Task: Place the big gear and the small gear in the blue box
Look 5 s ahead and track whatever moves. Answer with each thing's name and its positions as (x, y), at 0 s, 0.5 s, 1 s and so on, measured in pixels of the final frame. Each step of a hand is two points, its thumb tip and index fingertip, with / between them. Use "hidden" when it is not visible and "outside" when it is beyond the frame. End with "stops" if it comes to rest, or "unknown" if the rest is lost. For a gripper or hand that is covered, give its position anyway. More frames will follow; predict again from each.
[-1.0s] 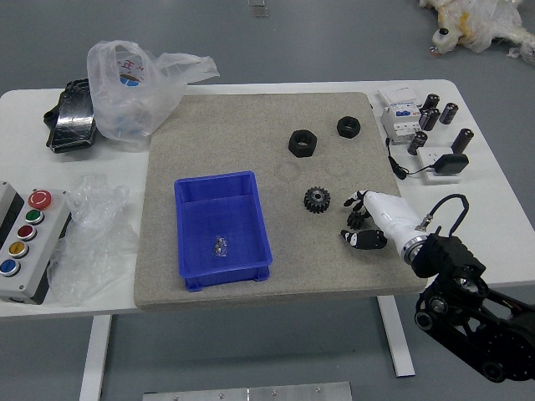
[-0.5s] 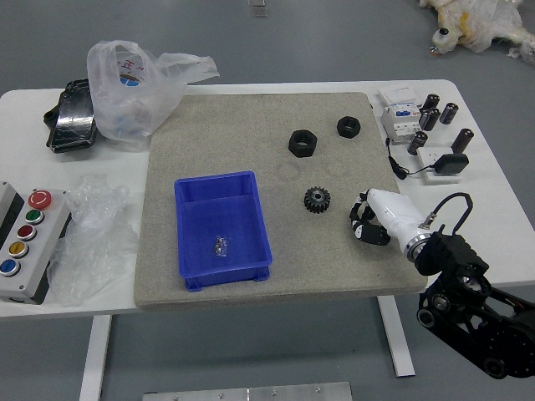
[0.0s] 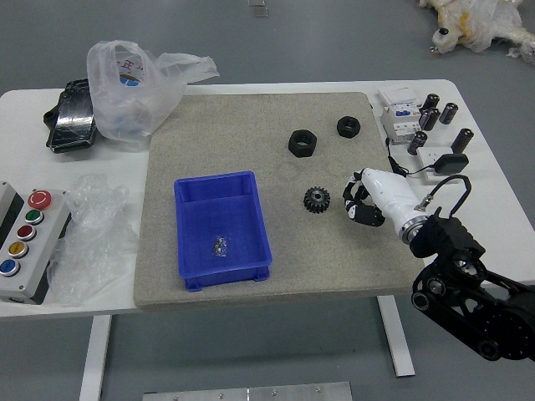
small black gear: (352, 201) (252, 171) (217, 189) (219, 200) (221, 202) (221, 202) (221, 202) (221, 202) (221, 202) hidden hidden
big black gear: (317, 200) (317, 200) hidden hidden (317, 200) (317, 200) (317, 200) (305, 196) (248, 171) (220, 195) (227, 196)
white and black robot hand: (348, 206)/(345, 198) (249, 178)/(243, 169) (216, 195)/(205, 182) (214, 188)/(200, 163) (287, 163)/(277, 132) (310, 197)/(305, 159) (306, 219)/(310, 178) (304, 210)/(300, 182) (252, 189)/(241, 155) (226, 213)/(210, 178) (236, 213)/(217, 180)

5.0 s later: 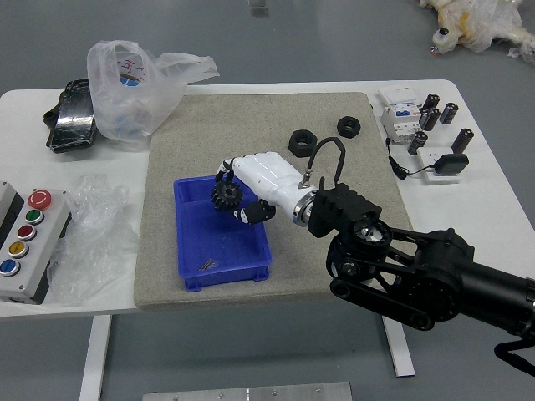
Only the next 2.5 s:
big black gear: (227, 196) (237, 206) (242, 210) stops
white and black robot hand: (236, 213)/(217, 180) (243, 183)/(232, 147) (325, 120)/(324, 90) (466, 29)/(469, 16) (476, 25)/(478, 13) (437, 39)/(441, 29)

